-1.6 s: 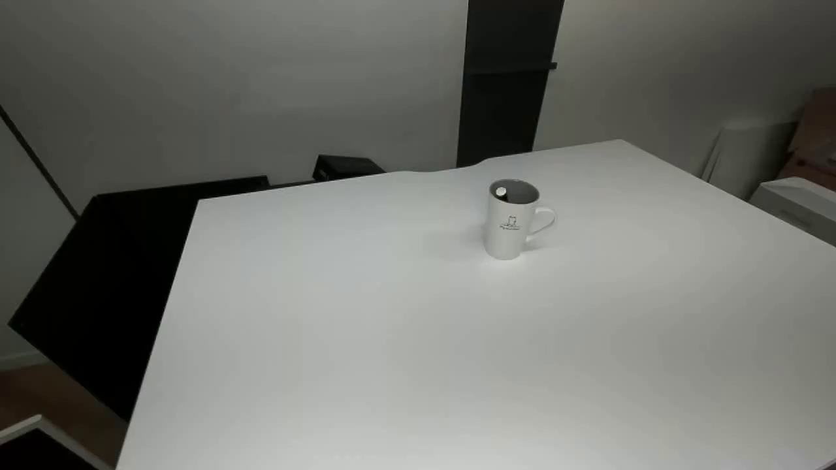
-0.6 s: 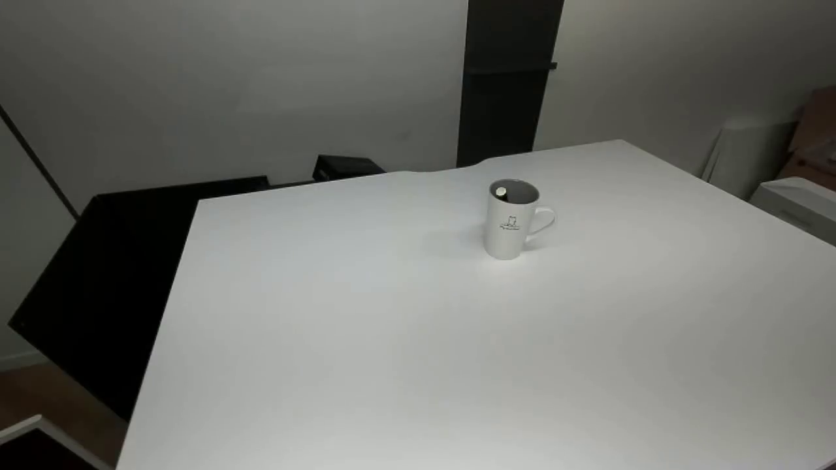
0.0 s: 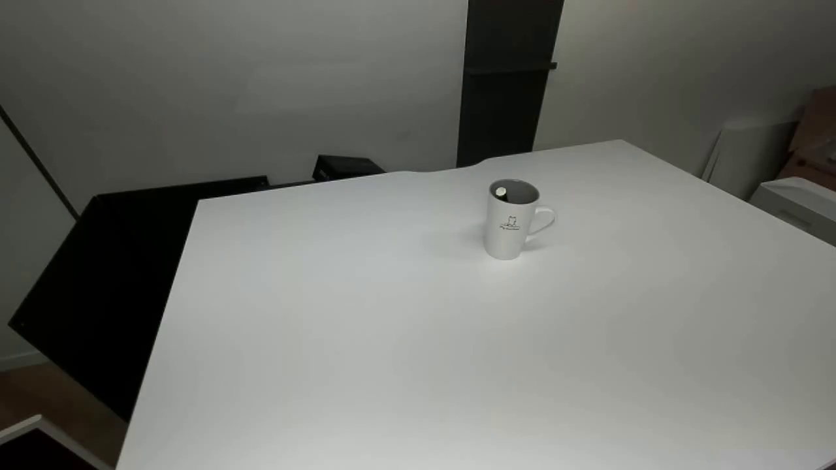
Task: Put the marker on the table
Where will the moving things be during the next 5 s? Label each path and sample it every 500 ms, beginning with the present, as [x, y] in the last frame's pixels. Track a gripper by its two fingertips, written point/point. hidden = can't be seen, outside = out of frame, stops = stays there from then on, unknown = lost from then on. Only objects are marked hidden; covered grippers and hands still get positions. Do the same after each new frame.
gripper: outside outside outside/[660, 7] [637, 13]/[594, 33] [587, 30]/[548, 54] [563, 50]/[525, 73] [562, 52]/[524, 76] [559, 64]/[524, 92] [540, 111]/[509, 141] [529, 143]/[500, 173] [515, 153]/[488, 183]

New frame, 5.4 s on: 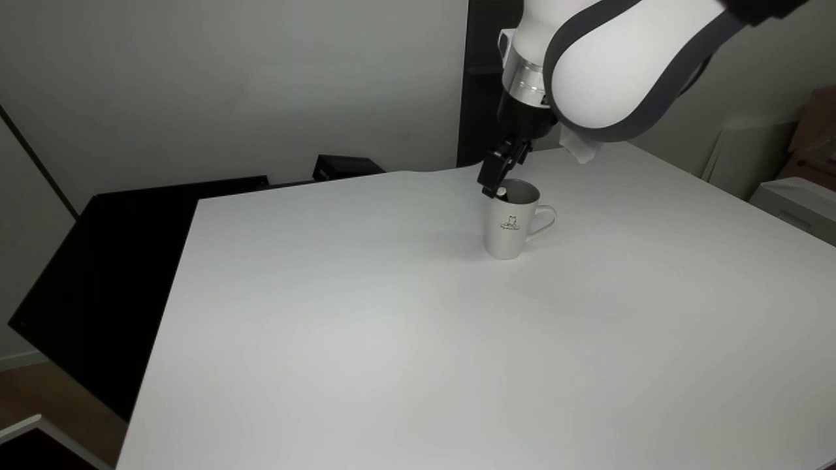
black and white marker: [507, 217] [507, 217] [507, 217] [508, 215] [510, 209] [510, 195] [514, 151] [514, 95] [469, 100] [447, 165] [455, 262]
white mug: [513, 219] [513, 219] [514, 219] [515, 218] [519, 212] [517, 207] [518, 201] stops
gripper: [515, 161]/[488, 192] [521, 162]/[495, 194] [521, 169]/[496, 201] [512, 175]/[495, 198] [508, 181]/[500, 191] [506, 164]/[498, 174] [510, 117]/[501, 127] [520, 41]/[509, 49] [470, 29]/[457, 32] [443, 120]/[431, 126] [437, 219]/[424, 228]

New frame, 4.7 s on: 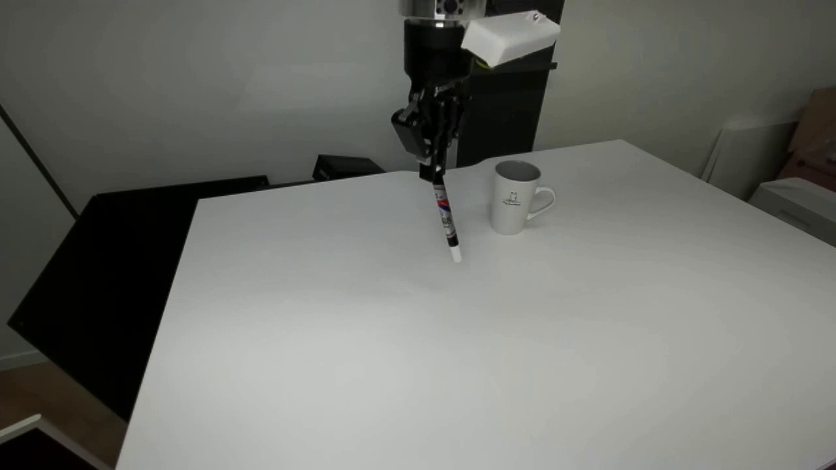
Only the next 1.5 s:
black and white marker: [447, 215] [463, 303] [461, 325] [459, 342]
gripper: [437, 173]/[425, 180] [443, 256]/[429, 264] [451, 298]/[437, 306] [442, 298]/[425, 307]

